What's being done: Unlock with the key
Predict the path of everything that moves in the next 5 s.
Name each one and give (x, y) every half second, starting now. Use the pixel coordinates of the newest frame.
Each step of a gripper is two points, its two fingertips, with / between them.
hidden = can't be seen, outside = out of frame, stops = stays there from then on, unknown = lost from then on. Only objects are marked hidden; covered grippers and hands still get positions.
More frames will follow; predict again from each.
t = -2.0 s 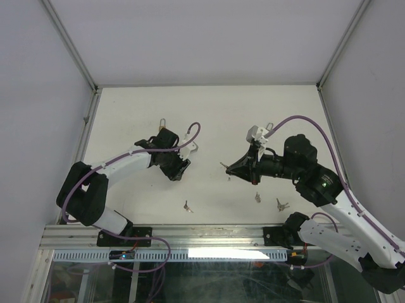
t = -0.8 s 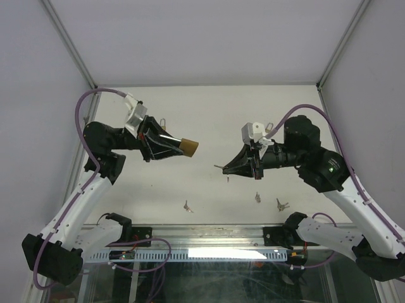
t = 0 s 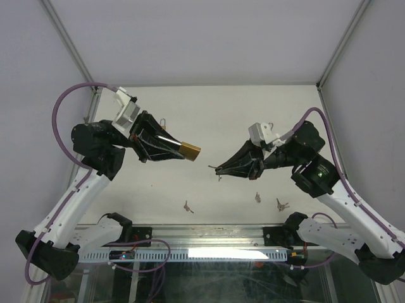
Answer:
large brass padlock with long shackle: (182, 148) (189, 148) (192, 148) (192, 148) (194, 146) (195, 147) (193, 151) (195, 143) (196, 151) stops
silver keys on a ring: (217, 171) (217, 169) (216, 165) (215, 165) (216, 164) (212, 163) (208, 166) (211, 158) (210, 162) (210, 168) (210, 168)
robot's left gripper: (187, 150)/(185, 154) (196, 150)/(194, 154) (197, 150)/(195, 154) (197, 151)/(196, 154) (199, 149)/(198, 152) (202, 149)/(201, 152) (198, 153)/(197, 157) (199, 147)/(199, 150) (200, 154)/(200, 157) stops
robot's right gripper: (215, 171)/(215, 171) (216, 171)/(216, 170) (214, 163)/(214, 162) (212, 162)/(212, 162) (212, 160)/(212, 160) (208, 158)/(208, 157) (202, 163)/(202, 163) (206, 167)/(204, 153) (204, 155)/(207, 134) (204, 160)/(204, 145) (202, 157)/(202, 156)

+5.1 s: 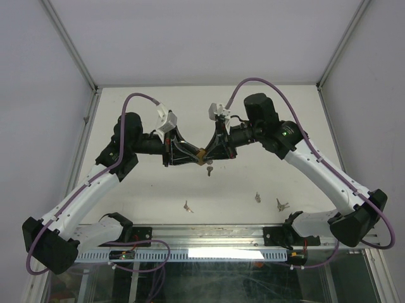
large brass padlock with long shackle: (196, 153) (197, 156) (199, 157) (202, 155) (204, 152) (206, 150) (208, 149) (206, 152) (208, 158) (206, 156) (204, 153)
silver keys on a ring: (209, 168) (211, 167) (214, 172) (216, 169) (218, 165) (219, 161) (222, 159) (222, 166) (223, 172) (221, 172) (219, 171)
robot's left gripper: (200, 156)/(200, 158) (201, 158)/(201, 161) (195, 147)/(195, 160) (195, 148)/(195, 155) (196, 151)/(196, 152) (199, 142)/(199, 142) (198, 140)/(198, 141) (198, 143)/(198, 144) (200, 150)/(200, 151) (200, 153)/(200, 154) (199, 140)/(199, 141)
robot's right gripper: (202, 157)/(202, 156) (204, 160)/(204, 158) (207, 161)/(208, 160) (208, 162)/(208, 161) (208, 163)/(208, 161) (215, 171)/(217, 151) (217, 161)/(218, 151) (217, 159)/(217, 159) (217, 165)/(217, 165) (219, 171)/(219, 171) (219, 168)/(218, 146)

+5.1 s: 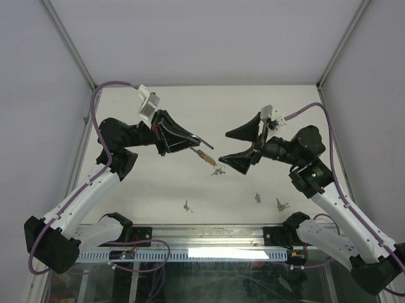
large brass padlock with long shackle: (203, 152) (196, 153) (177, 159) (161, 168) (156, 170) (154, 169) stops
silver keys on a ring: (218, 170) (210, 168) (188, 170) (174, 181) (170, 180) (168, 175) (166, 170) stops
small silver keys on a ring: (187, 207) (187, 207) (187, 207) (187, 207) (187, 207) (187, 207) (187, 207) (188, 207) (188, 207) (189, 208) (194, 194)
robot's left gripper: (199, 139)/(199, 140) (197, 141)/(197, 142) (175, 143)/(176, 143) (159, 155)/(160, 155) (145, 151)/(146, 151) (130, 154)/(144, 147) (127, 140)/(145, 142) (122, 137)/(143, 145) (124, 146)/(145, 152) (125, 146)/(145, 152) (140, 151)/(155, 163)
robot's right gripper: (219, 156)/(226, 133) (212, 154)/(220, 132) (213, 162)/(221, 141) (212, 164)/(219, 145) (209, 164)/(217, 146) (206, 159)/(214, 142) (213, 151)/(227, 141) (183, 204)/(191, 194) (184, 208)/(187, 204) (186, 206)/(186, 206) (191, 190)/(191, 190)

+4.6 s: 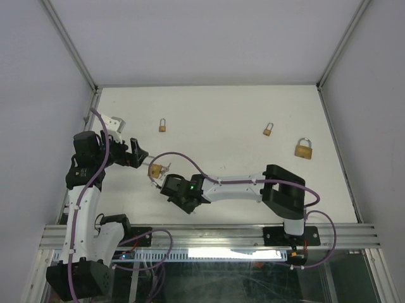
small silver keys on a ring: (190, 210) (195, 189) (192, 167) (187, 158) (188, 156) (189, 155) (191, 156) (193, 158) (192, 158) stops
robot's left gripper: (128, 147)/(147, 153) (149, 152)/(161, 171) (180, 159)/(179, 178) (191, 157)/(191, 165) (191, 155)/(191, 159) (191, 156)/(191, 160) (191, 158)/(191, 158) (190, 160)/(190, 161) (190, 159)/(190, 162) (188, 153)/(190, 158) (190, 152)/(191, 158)
robot's right gripper: (187, 207)/(188, 206) (196, 183)/(196, 183) (190, 163)/(190, 162) (186, 152)/(186, 152) (188, 150)/(188, 150) (189, 150)/(189, 150) (190, 151)/(190, 150) (197, 156)/(197, 156) (191, 155)/(191, 155) stops

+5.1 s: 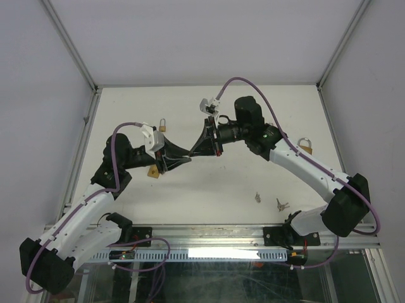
small silver keys on a ring: (190, 156) (190, 158) (190, 157) (191, 158) (192, 159) (192, 157) (191, 153) (189, 152) (191, 152) (205, 163) (202, 175)
robot's left gripper: (190, 152)/(191, 157) (192, 156)/(192, 159) (192, 155)/(192, 159) (192, 157)/(192, 158) (192, 156)/(193, 159) (193, 156)/(194, 162) (193, 155)/(194, 160) (193, 152)/(194, 161) (193, 153)/(194, 160) (178, 160)/(187, 166) (173, 165)/(184, 169)
robot's right gripper: (189, 154)/(189, 154) (189, 155)/(189, 155) (189, 155)/(189, 155) (188, 155)/(188, 155) (189, 156)/(189, 156) (188, 151)/(188, 151) (188, 149)/(188, 149) (187, 147)/(187, 147) (189, 148)/(189, 148) (205, 158)/(205, 158) (203, 173)/(203, 173)

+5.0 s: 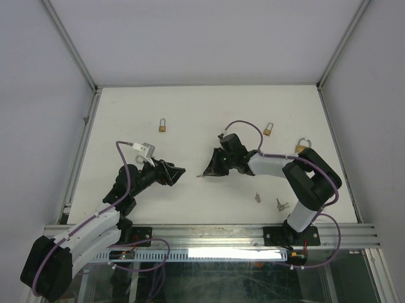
small silver keys on a ring: (201, 175) (211, 177) (211, 177) (211, 177) (209, 177) (204, 173) (198, 166) (196, 163) stops
robot's left gripper: (173, 164)/(184, 168) (172, 163)/(183, 167) (172, 162)/(183, 166) (172, 161)/(183, 165) (172, 162)/(183, 166) (178, 163)/(186, 170) (189, 157)/(192, 167) (194, 161)/(195, 166) (194, 161)/(195, 166) (194, 160)/(195, 162) (193, 155)/(195, 159)
robot's right gripper: (204, 174)/(204, 174) (213, 174)/(220, 174) (210, 178)/(214, 175) (211, 178)/(212, 177) (209, 177)/(209, 177) (203, 166)/(203, 166) (198, 161)/(198, 161) stops

